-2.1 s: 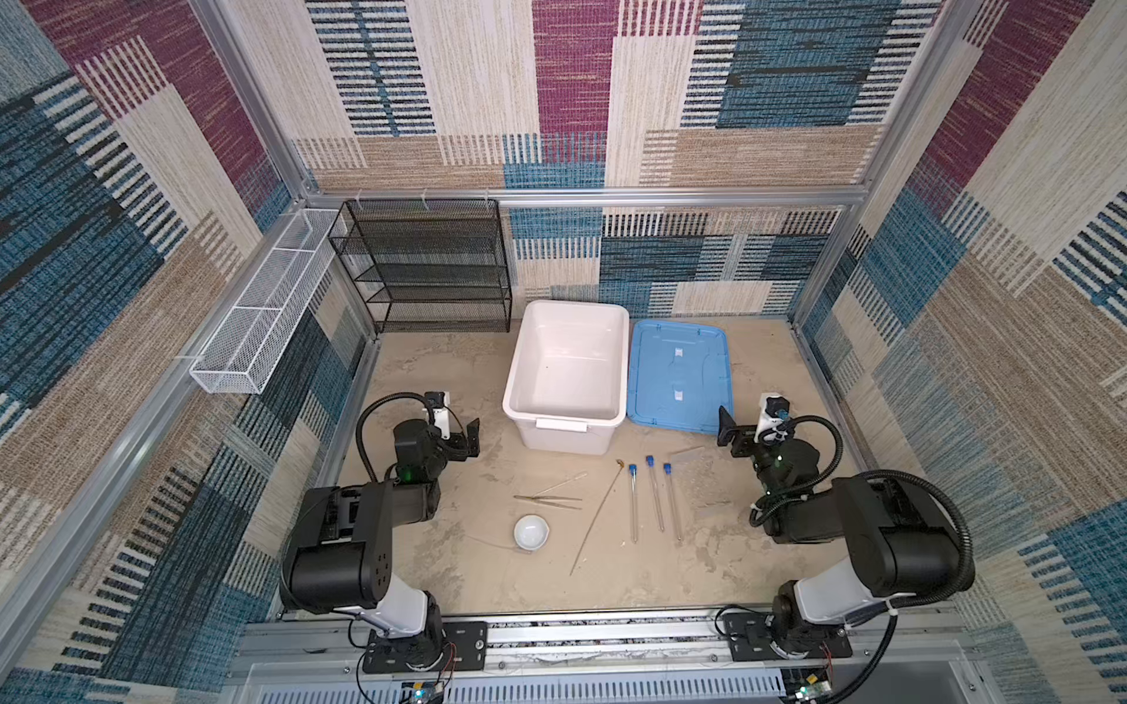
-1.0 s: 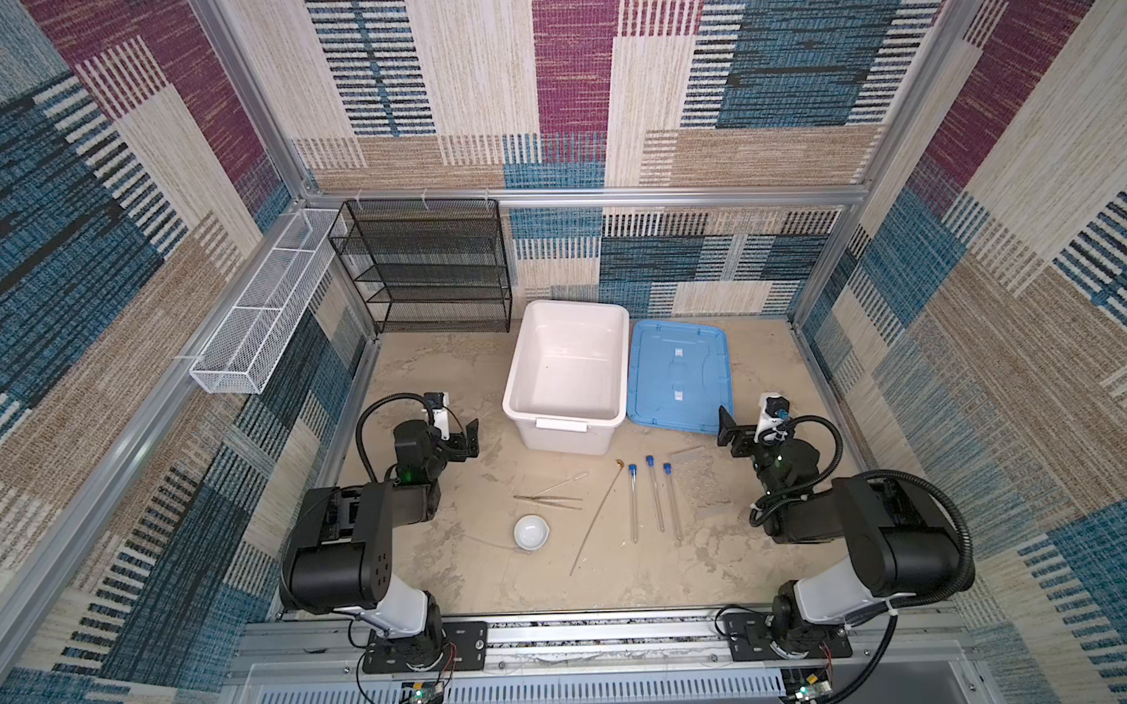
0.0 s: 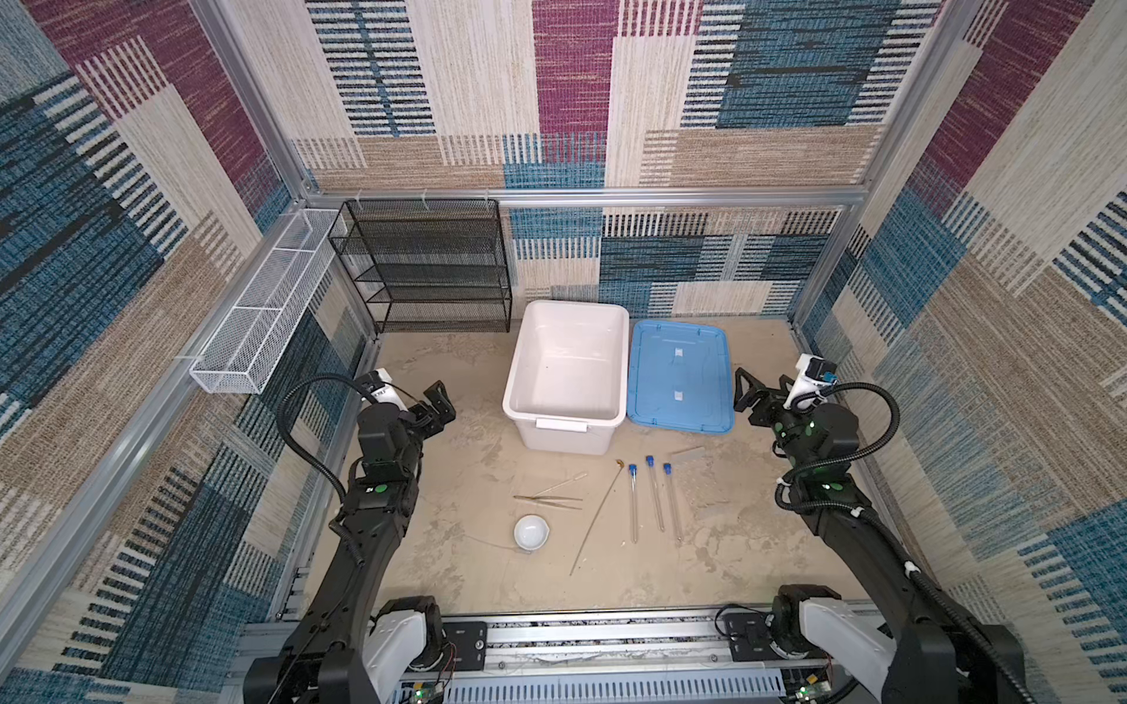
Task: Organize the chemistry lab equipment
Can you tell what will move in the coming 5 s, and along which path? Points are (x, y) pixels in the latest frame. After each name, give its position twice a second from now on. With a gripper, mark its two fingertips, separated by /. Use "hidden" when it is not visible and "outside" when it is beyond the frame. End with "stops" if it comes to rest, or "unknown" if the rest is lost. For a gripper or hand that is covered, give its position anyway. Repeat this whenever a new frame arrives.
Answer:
robot's left gripper: (401, 405)/(441, 384) (470, 412)/(511, 399) (568, 441)/(607, 447) (623, 481)/(655, 493) (633, 500)/(653, 509) (628, 508)/(644, 514) (629, 511)/(641, 516) (630, 512)/(638, 515) (631, 512)/(637, 514) (632, 513)/(637, 515) (627, 499)/(632, 503)
robot's right gripper: (739, 370)/(781, 377) (711, 392)/(745, 397) (685, 418)/(716, 421) (684, 431)/(715, 433) (685, 436)/(716, 440) (685, 440)/(716, 444) (685, 441)/(717, 445) (687, 441)/(718, 446) (686, 440)/(718, 444) (686, 432)/(716, 436) (676, 407)/(699, 410)

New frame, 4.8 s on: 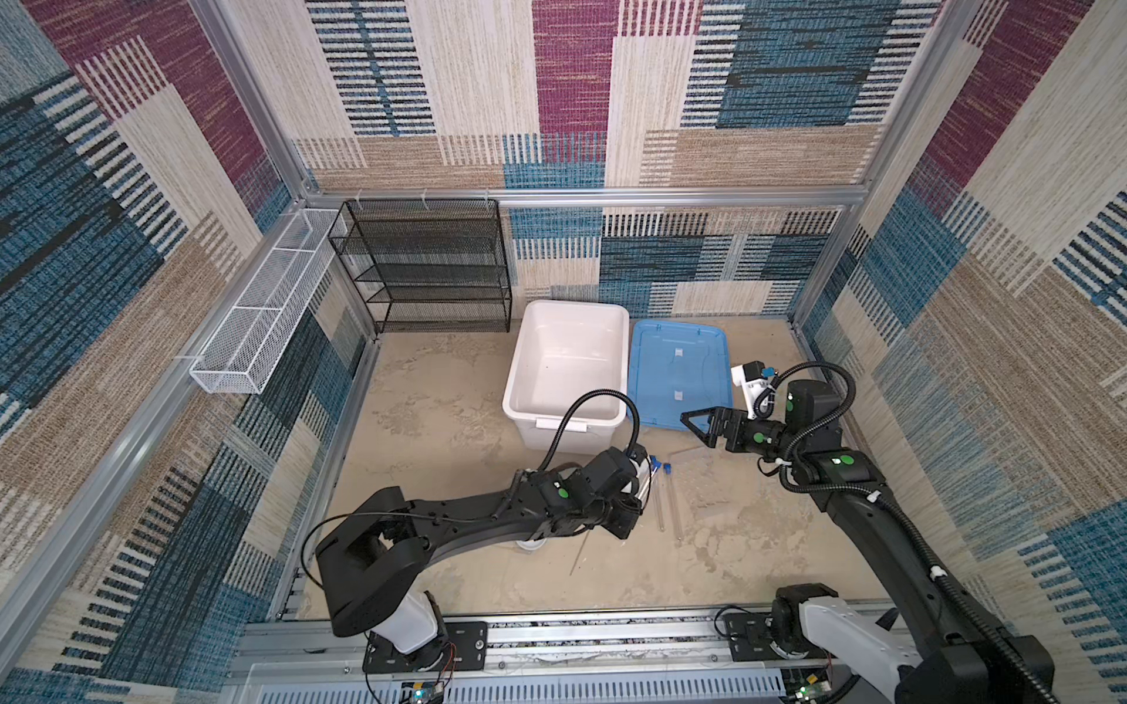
blue-capped test tube: hidden hidden (632, 473) (634, 469) (636, 466) (637, 465) (637, 465) (637, 461) (655, 442) (688, 421) (708, 427)
robot's left gripper: (633, 507)/(638, 511) (616, 486)/(620, 491) (621, 474)/(624, 479) (624, 472)/(627, 477) (626, 469)/(630, 474) (626, 469)/(630, 474) (616, 453)/(639, 487) (614, 454)/(646, 496) (607, 440)/(650, 468) (626, 440)/(670, 451) (642, 450)/(685, 460)
robot's right gripper: (682, 417)/(708, 419) (663, 413)/(682, 415) (646, 435)/(660, 436) (646, 441)/(655, 441) (646, 445)/(652, 445) (648, 446)/(651, 446) (648, 446)/(651, 446) (647, 446)/(650, 447) (663, 424)/(667, 423) (701, 402)/(708, 401) (717, 415)/(725, 415)

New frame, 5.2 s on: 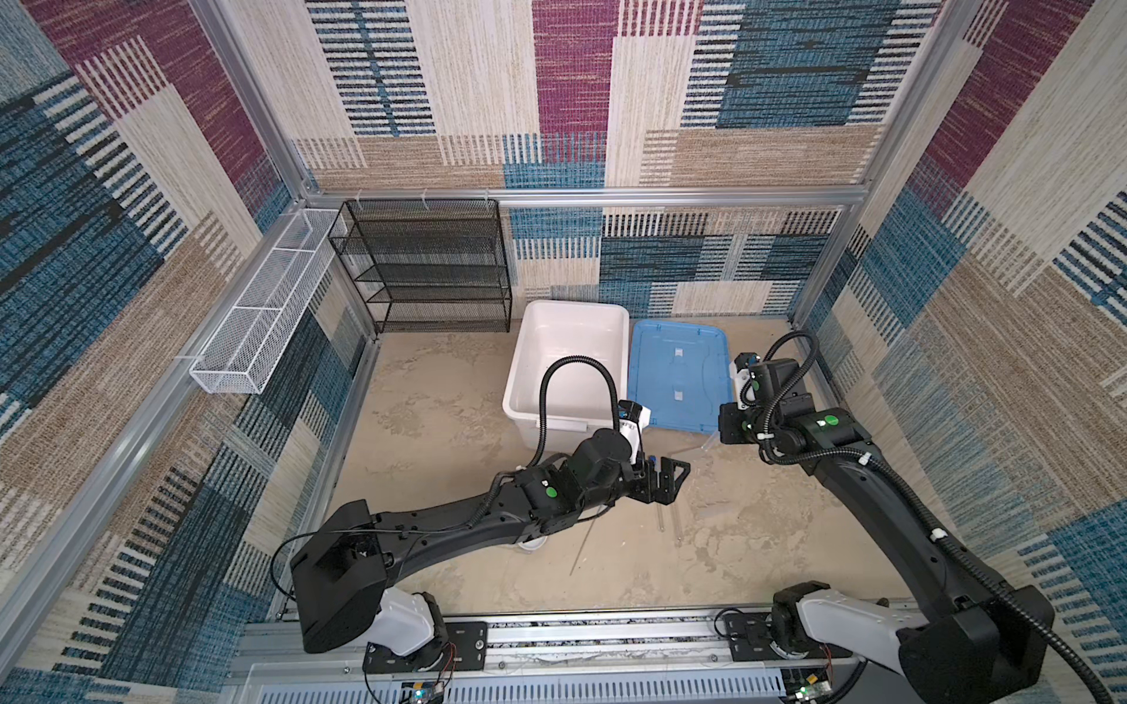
robot's left gripper: (645, 456)/(688, 466) (648, 458)/(689, 470) (649, 456)/(691, 468) (649, 456)/(691, 468) (649, 457)/(690, 469) (647, 458)/(689, 470) (646, 458)/(687, 471) (644, 457)/(685, 469) (642, 456)/(684, 471) (642, 479)/(679, 496) (647, 493)/(670, 505)
robot's right gripper: (720, 419)/(728, 419) (715, 424)/(723, 424) (715, 420)/(724, 420) (716, 423)/(724, 422) (716, 425)/(724, 425) (713, 428)/(721, 428) (709, 431)/(719, 431) (706, 432)/(723, 431) (695, 410)/(742, 410) (705, 406)/(751, 407) (718, 411)/(766, 413)

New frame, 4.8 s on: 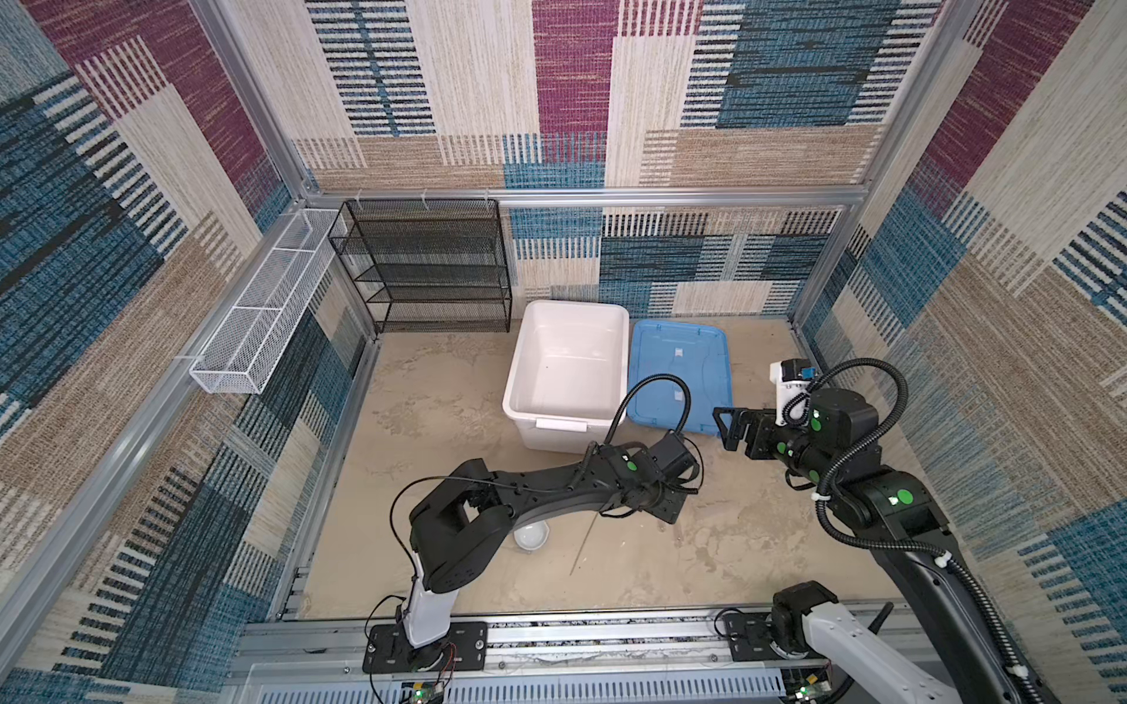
blue-capped test tube: (655, 493) (655, 493) (655, 493) hidden hidden hidden hidden (649, 476) (642, 457) stops
robot's left gripper: (647, 489)/(677, 504) (646, 496)/(667, 508) (643, 498)/(659, 507) (640, 500)/(651, 506) (633, 506)/(640, 510) (631, 504)/(638, 508) (630, 502)/(635, 504) (639, 492)/(644, 495) (636, 483)/(641, 486) stops
robot's right gripper: (715, 411)/(762, 413) (720, 414)/(768, 416) (719, 415)/(767, 417) (719, 415)/(767, 417) (718, 416)/(766, 418) (716, 417)/(764, 419) (712, 415)/(759, 417) (699, 397)/(742, 397) (698, 368)/(735, 368) (679, 382)/(707, 381) (652, 417)/(674, 415)

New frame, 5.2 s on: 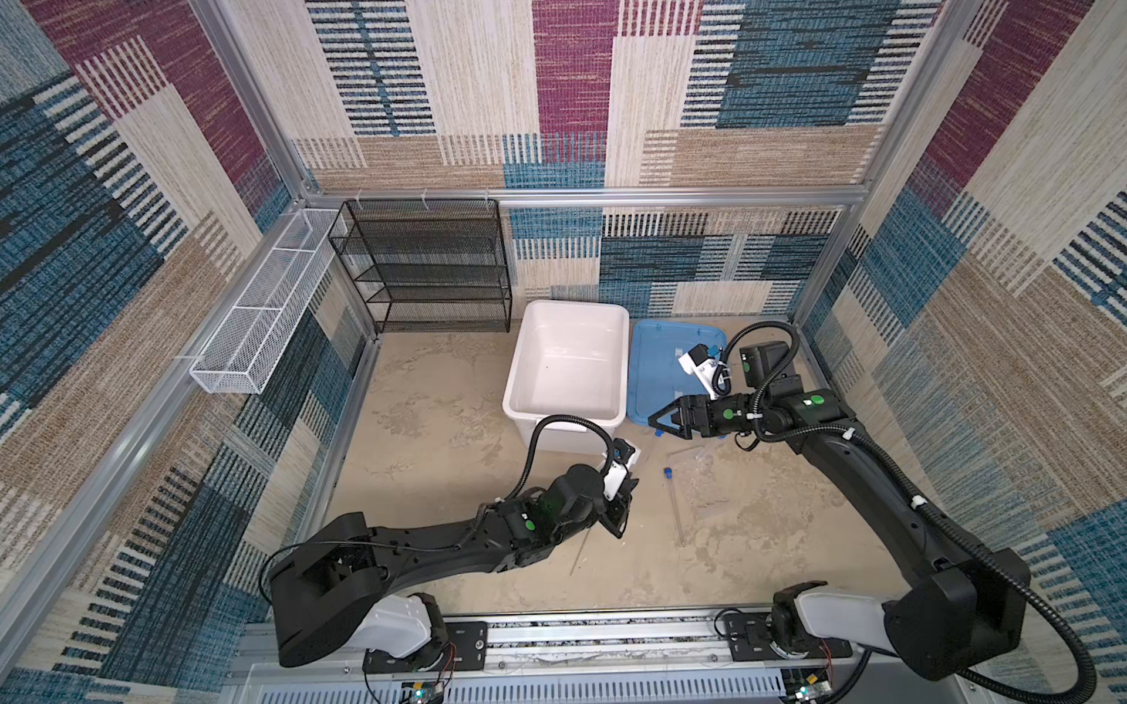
blue-capped test tube: (637, 458) (637, 458) (639, 456) (653, 449) (667, 442) (686, 439) (719, 449) (727, 457) stops
robot's left gripper: (632, 477)/(636, 481) (631, 476)/(636, 480) (634, 476)/(638, 480) (635, 478)/(639, 482) (623, 464)/(656, 494) (628, 452)/(670, 481) (634, 453)/(676, 481) (635, 457)/(677, 485) stops
robot's right gripper: (650, 421)/(672, 419) (646, 428)/(660, 428) (647, 429)/(655, 429) (649, 432)/(653, 432) (649, 433)/(653, 433) (692, 411)/(699, 410) (728, 424)/(737, 425) (739, 430)/(747, 432) stops

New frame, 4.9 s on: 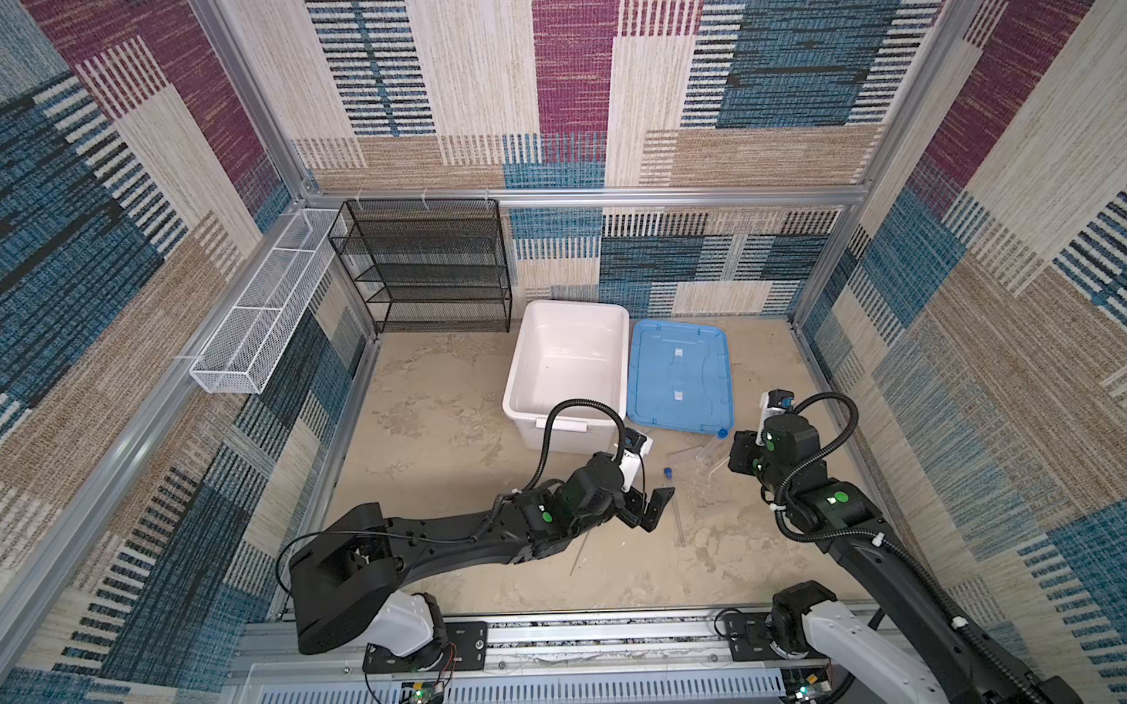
blue-capped test tube: (674, 507) (674, 507) (674, 507) (674, 507) (674, 507) (674, 507) (674, 507) hidden hidden (646, 488) (645, 473)
robot's left gripper: (631, 462)/(672, 490) (627, 463)/(669, 491) (627, 464)/(669, 491) (636, 462)/(676, 489) (654, 487)/(684, 512) (660, 496)/(685, 518) (649, 501)/(665, 514) (638, 514)/(649, 523) (638, 512)/(643, 517) (628, 509)/(634, 514) (636, 495)/(641, 499)
robot's right gripper: (736, 435)/(745, 437) (732, 436)/(740, 438) (724, 436)/(742, 439) (729, 416)/(767, 426) (724, 411)/(771, 423) (738, 415)/(786, 429) (738, 419)/(787, 432) (737, 419)/(786, 432) (736, 420)/(785, 432) (723, 419)/(771, 428) (677, 401)/(713, 400)

